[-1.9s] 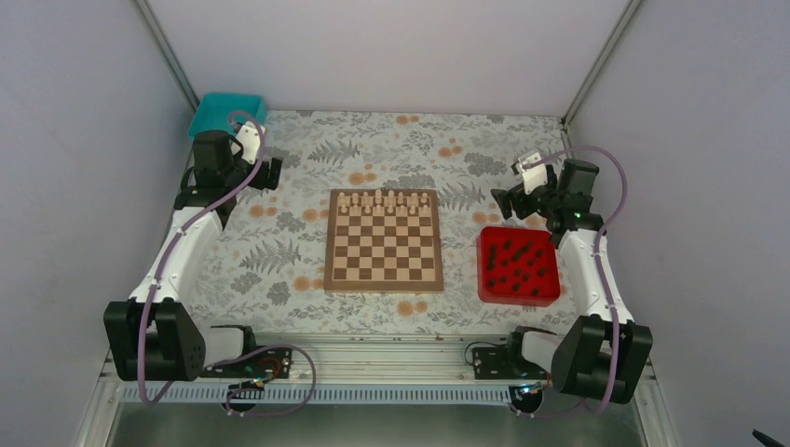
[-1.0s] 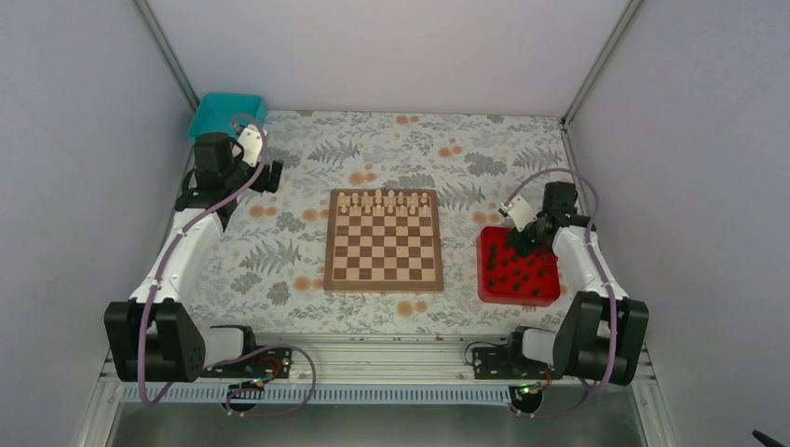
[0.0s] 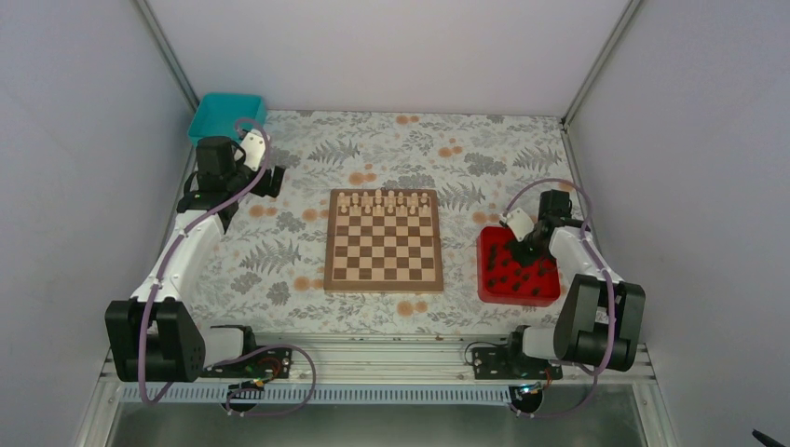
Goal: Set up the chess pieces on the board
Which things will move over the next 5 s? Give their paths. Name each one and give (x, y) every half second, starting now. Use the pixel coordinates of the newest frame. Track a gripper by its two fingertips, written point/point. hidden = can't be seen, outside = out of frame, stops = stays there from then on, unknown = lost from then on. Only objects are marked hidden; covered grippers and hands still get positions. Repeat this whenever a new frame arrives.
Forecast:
dark chess pawn: (517, 256) (485, 239) (452, 222) (407, 238) (379, 261) (377, 267) stops
robot's right gripper: (515, 253)/(521, 249) (518, 251)/(522, 248) (476, 206)/(479, 202) (395, 235)/(396, 230) (374, 260)/(374, 256) (374, 262)/(374, 257) (375, 267)/(376, 263) (374, 269)/(374, 264) (373, 270)/(373, 265) (377, 277)/(378, 263) (407, 245)/(413, 224)

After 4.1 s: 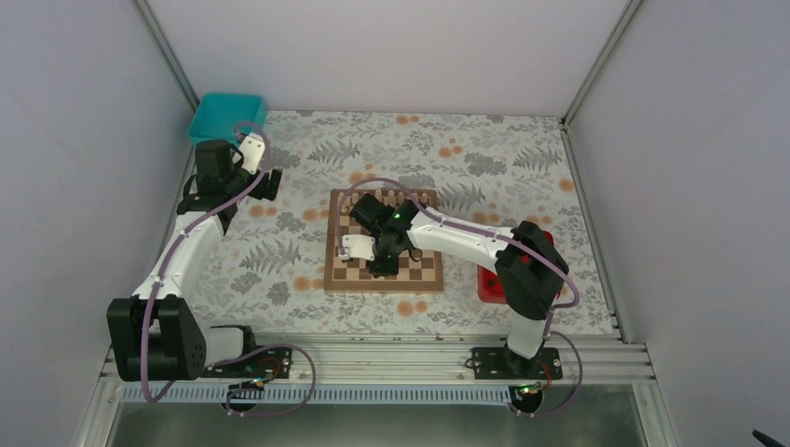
dark chess pawn: hidden hidden (526, 247) hidden (526, 247) (526, 247) (526, 247) (527, 241) (487, 228) (450, 236) (430, 251)
robot's right gripper: (373, 270)/(374, 265) (379, 279)/(380, 259) (446, 227)/(456, 208) (504, 248)/(517, 235) (522, 241)/(535, 231) (525, 245)/(538, 237) (522, 247)/(533, 240) (526, 243)/(529, 241) (498, 216)/(500, 213) (429, 245)/(430, 241) (406, 270)/(407, 266)

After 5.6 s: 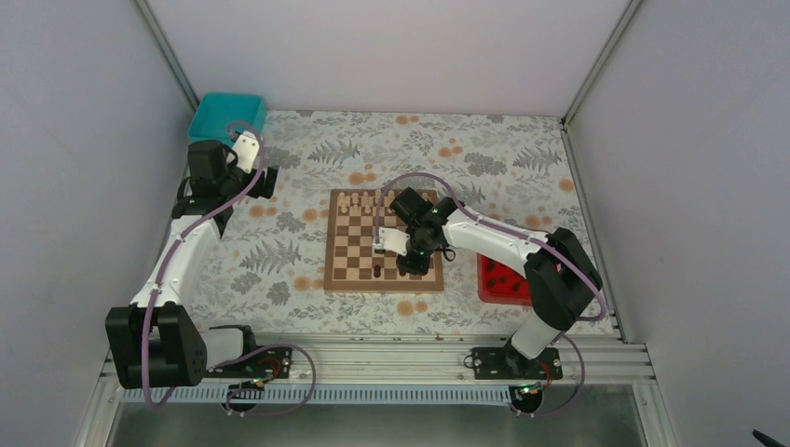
dark chess pawn: hidden hidden hidden (507, 246) (507, 246) (507, 246) (498, 241) (437, 213) (379, 216) (362, 251) (363, 266)
robot's right gripper: (401, 270)/(402, 266) (401, 270)/(403, 263) (436, 231)/(443, 219) (499, 237)/(507, 229) (509, 241)/(517, 234) (506, 244)/(514, 238) (508, 244)/(511, 242) (469, 190)/(471, 187) (373, 217)/(373, 214) (360, 252)/(361, 248) (361, 267)/(361, 264)

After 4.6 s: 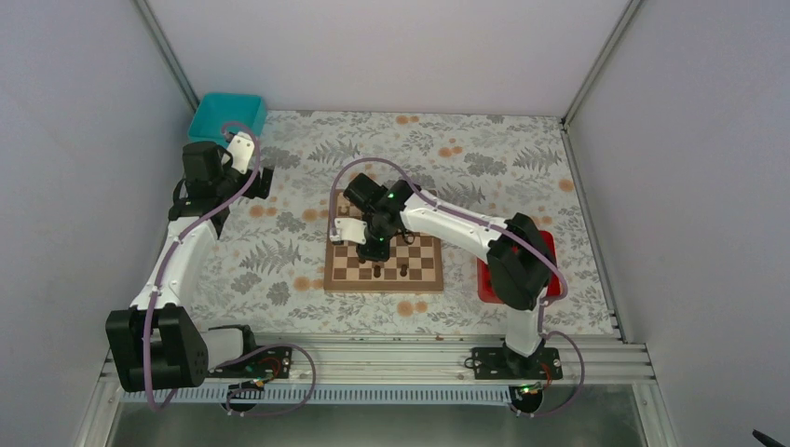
robot's right gripper: (362, 258)/(362, 255) (361, 269)/(361, 265) (363, 271)/(363, 267) (363, 271)/(363, 267) (364, 275)/(365, 262) (372, 252)/(374, 237) (369, 245)/(369, 243) (362, 257)/(363, 251) (362, 266)/(362, 259) (362, 268)/(362, 260) (366, 249)/(366, 235)

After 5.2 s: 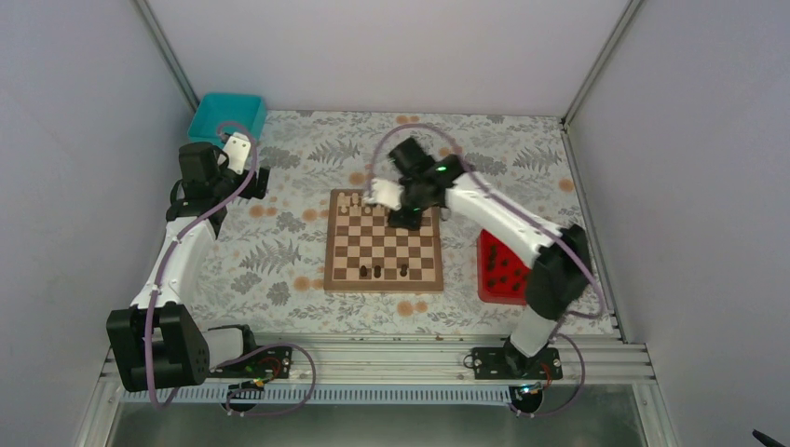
dark chess pawn: (492, 257) (492, 257) (492, 257) (492, 257) (492, 257) (493, 257) (494, 256) (495, 254) (451, 209) (388, 221) (348, 240)
robot's right gripper: (391, 225)/(395, 209) (496, 241)/(509, 228) (514, 242)/(527, 234) (493, 253)/(505, 244) (490, 257)/(500, 247) (491, 256)/(499, 249) (492, 255)/(498, 250) (494, 256)/(497, 253) (457, 204)/(459, 201) (360, 215)/(361, 210) (345, 245)/(345, 240)

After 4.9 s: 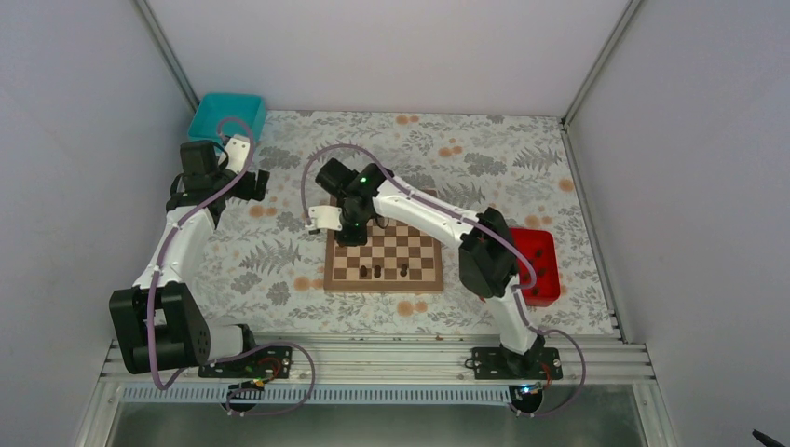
dark chess pawn: (338, 240) (377, 243) (398, 249) (403, 256) (408, 264) (409, 268) (409, 270) (409, 270) (409, 270) (407, 270) (399, 269)
robot's right gripper: (342, 242)/(342, 237) (384, 235)/(385, 230) (404, 254)/(405, 249) (404, 256)/(405, 252) (410, 267)/(411, 262) (410, 272)/(411, 267) (408, 273)/(409, 269) (407, 273)/(408, 269) (409, 271)/(410, 267) (407, 273)/(408, 269) (398, 270)/(399, 266)

